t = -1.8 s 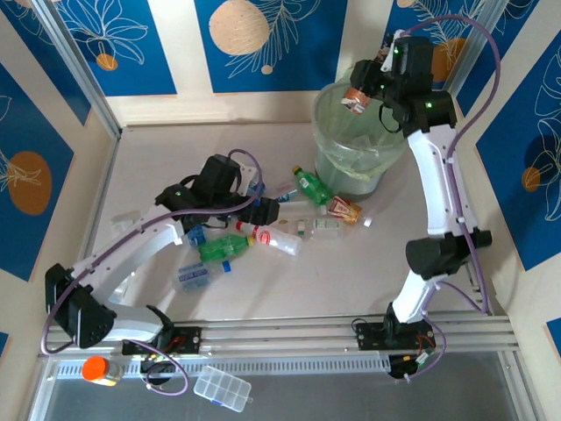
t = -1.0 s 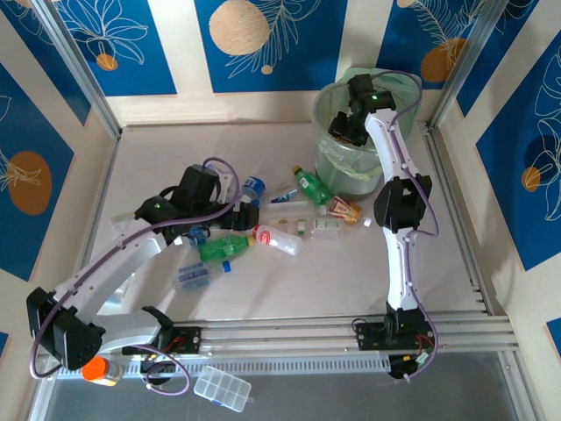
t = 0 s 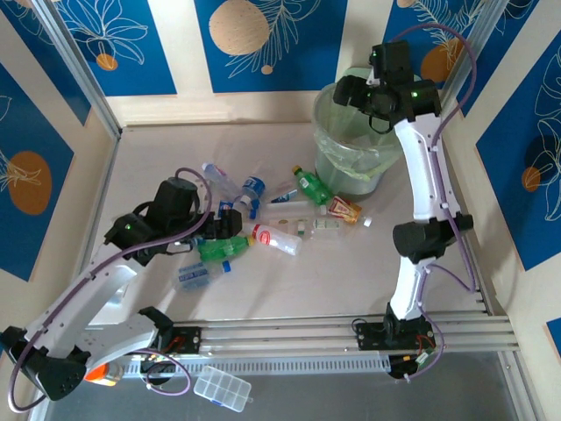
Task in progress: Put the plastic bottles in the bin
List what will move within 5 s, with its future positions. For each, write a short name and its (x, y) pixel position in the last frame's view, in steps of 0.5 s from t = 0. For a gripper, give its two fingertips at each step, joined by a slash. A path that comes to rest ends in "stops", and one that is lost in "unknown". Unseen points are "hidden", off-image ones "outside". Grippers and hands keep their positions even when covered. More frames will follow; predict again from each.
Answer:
clear bottle with blue cap: (200, 275) (200, 275) (200, 275) (200, 275) (200, 276) (199, 276) (197, 276) (193, 266) (201, 242) (223, 213) (247, 185)
robot's left gripper: (205, 219)/(235, 217) (181, 233)/(212, 221) (172, 289)/(190, 257) (181, 295)/(191, 262) (183, 293)/(189, 260) (187, 289)/(192, 262) (184, 280)/(188, 264) (175, 276)/(180, 260) (177, 235)/(186, 222) (230, 182)/(237, 177) (248, 162)/(248, 161)
robot's right gripper: (350, 94)/(379, 104) (302, 143)/(328, 139) (286, 199)/(308, 190) (284, 210)/(306, 200) (283, 216)/(305, 207) (283, 216)/(306, 208) (283, 217)/(306, 210) (280, 213)/(303, 205) (282, 209)/(302, 200) (289, 193)/(305, 189) (273, 190)/(280, 188)

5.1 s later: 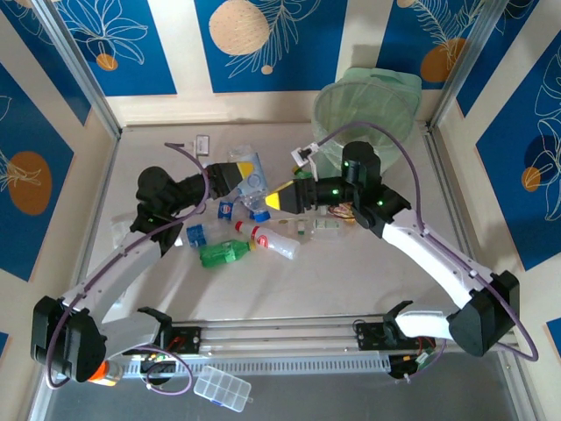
clear bottle with blue cap: (251, 182) (252, 185) (256, 184) (294, 150) (341, 108) (358, 101) hidden hidden hidden hidden hidden
robot's left gripper: (248, 162)/(249, 162) (252, 166)/(252, 166) (250, 169)/(250, 169) (222, 190)/(234, 189) (192, 219)/(213, 214) (194, 219)/(215, 216) (197, 219)/(218, 215) (197, 219)/(219, 215) (197, 219)/(219, 215) (192, 219)/(215, 215) (177, 234)/(204, 221)
robot's right gripper: (266, 192)/(273, 190) (252, 189)/(257, 189) (254, 186)/(258, 186) (280, 177)/(288, 176) (338, 114)/(353, 118) (361, 100)/(376, 106) (346, 130)/(361, 135) (335, 144)/(350, 148) (333, 142)/(358, 146) (343, 115)/(371, 118) (310, 150)/(337, 145)

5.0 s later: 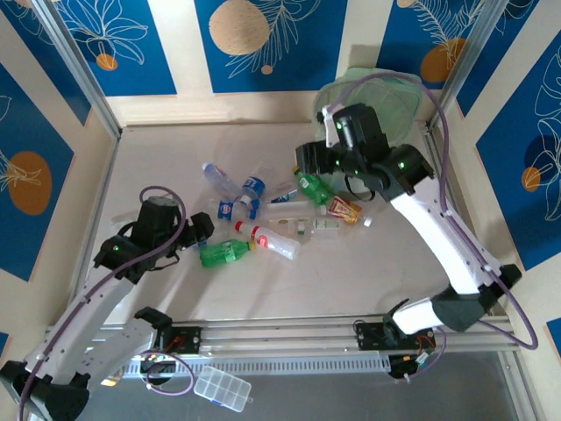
green bottle with yellow cap: (225, 252) (225, 252) (225, 252) (228, 255) (233, 252) (242, 238) (251, 224) (258, 216) (259, 212) (296, 167) (332, 121)
robot's left gripper: (177, 233)/(204, 221) (193, 236)/(218, 227) (213, 241)/(237, 247) (217, 249)/(239, 260) (221, 252)/(236, 261) (222, 240)/(238, 246) (243, 224)/(255, 226) (253, 216)/(262, 218) (256, 213)/(264, 215) (252, 214)/(265, 217) (211, 200)/(233, 206)
robot's right gripper: (311, 149)/(338, 144) (301, 194)/(325, 187) (305, 198)/(328, 192) (309, 199)/(331, 195) (309, 197)/(330, 194) (305, 197)/(325, 195) (281, 200)/(299, 198) (260, 201)/(275, 201) (258, 200)/(266, 202) (263, 201)/(270, 202) (325, 126)/(338, 129)

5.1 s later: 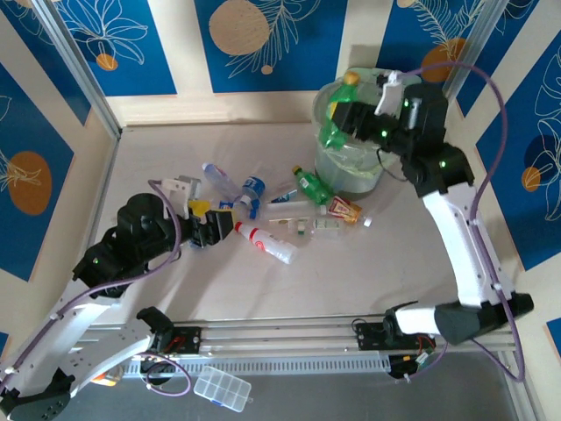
green bottle with yellow cap: (339, 112) (369, 103) (363, 120) hidden hidden hidden hidden hidden hidden hidden hidden
blue-label bottle with white cap: (202, 233) (202, 233) (202, 233) (202, 233) (202, 233) (202, 233) (202, 233) (202, 233) (202, 233) (201, 232) (204, 221)
robot's left gripper: (207, 203)/(230, 209) (208, 209)/(233, 215) (214, 209)/(238, 216) (215, 210)/(240, 217) (211, 211)/(236, 217) (194, 221)/(220, 222) (169, 244)/(196, 224) (166, 256)/(172, 226) (178, 242)/(176, 218) (181, 240)/(181, 232) (178, 215)/(180, 207)
robot's right gripper: (343, 105)/(359, 109) (369, 97)/(386, 102) (360, 130)/(376, 133) (353, 143)/(373, 147) (356, 127)/(381, 133) (335, 111)/(362, 114) (294, 164)/(320, 160) (288, 183)/(312, 181) (300, 186)/(323, 184) (312, 184)/(335, 183) (294, 191)/(317, 185)

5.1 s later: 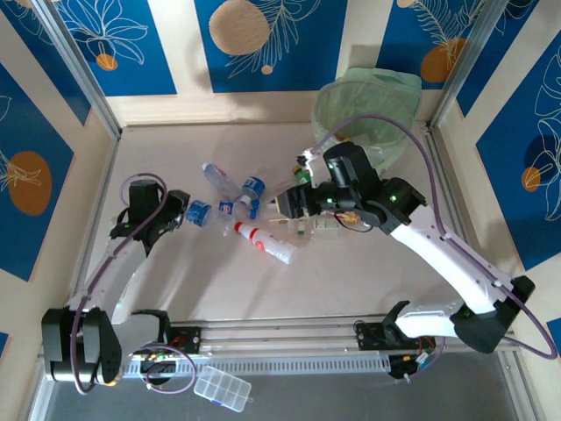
blue-label bottle with white cap: (205, 216) (225, 213) (226, 210) (228, 210) (291, 156) (372, 89) (372, 103) hidden hidden hidden hidden
robot's left gripper: (183, 205)/(185, 197) (217, 178)/(220, 176) (218, 173)/(220, 172) (219, 173)/(223, 172) (209, 173)/(219, 171) (218, 198)/(230, 194) (217, 203)/(229, 199) (214, 204)/(228, 200) (210, 201)/(226, 197) (203, 205)/(220, 200) (191, 221)/(209, 215)
robot's right gripper: (284, 195)/(306, 188) (240, 212)/(259, 199) (220, 214)/(235, 206) (222, 214)/(233, 209) (279, 162)/(293, 161) (370, 92)/(388, 95) (375, 120)/(393, 119) (366, 142)/(390, 140) (366, 132)/(390, 131) (349, 107)/(375, 105) (290, 184)/(310, 173)

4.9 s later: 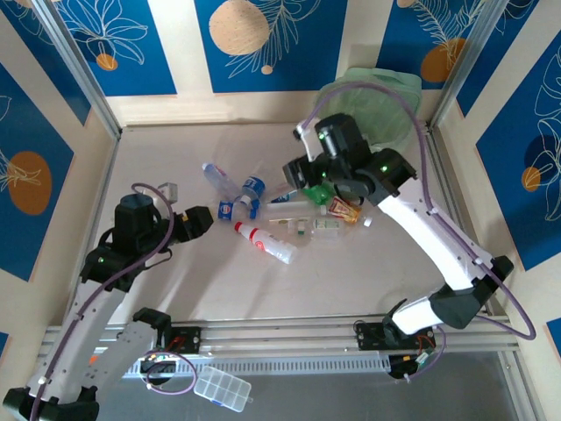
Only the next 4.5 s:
white bottle with red cap: (267, 243) (267, 243) (267, 243) (266, 245) (266, 240) (278, 201) (331, 123) (361, 80) hidden hidden
robot's left gripper: (191, 218)/(209, 211) (195, 229)/(212, 222) (196, 233)/(212, 226) (196, 233)/(212, 226) (199, 233)/(215, 226) (205, 224)/(219, 220) (206, 224)/(219, 219) (208, 222)/(222, 217) stops
robot's right gripper: (297, 164)/(318, 154) (276, 235)/(295, 221) (271, 248)/(286, 232) (270, 249)/(280, 237) (270, 247)/(280, 236) (277, 209)/(288, 200) (336, 122)/(351, 121) (364, 95)/(376, 99) (361, 125)/(373, 129) (356, 138)/(370, 142)

